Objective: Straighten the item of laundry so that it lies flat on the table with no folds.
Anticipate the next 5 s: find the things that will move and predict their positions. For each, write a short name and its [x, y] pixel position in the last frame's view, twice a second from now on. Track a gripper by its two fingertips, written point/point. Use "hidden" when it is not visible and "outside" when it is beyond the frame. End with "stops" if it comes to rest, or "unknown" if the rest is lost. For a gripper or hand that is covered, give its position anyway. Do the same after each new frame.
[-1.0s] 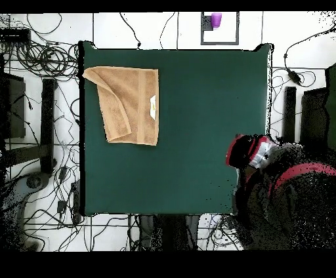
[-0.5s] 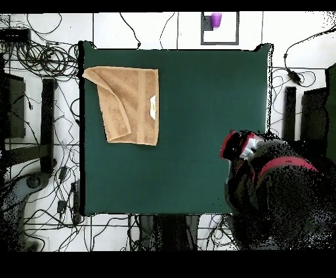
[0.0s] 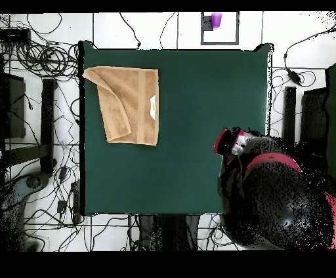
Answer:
robot gripper: [216, 146]/[220, 136] [210, 142]/[214, 132] [203, 139]/[207, 129] [212, 138]/[215, 128] [251, 144]/[252, 132] [260, 122]/[261, 110] [219, 121]/[220, 110] [169, 137]/[170, 126] [168, 188]/[170, 176] outside outside

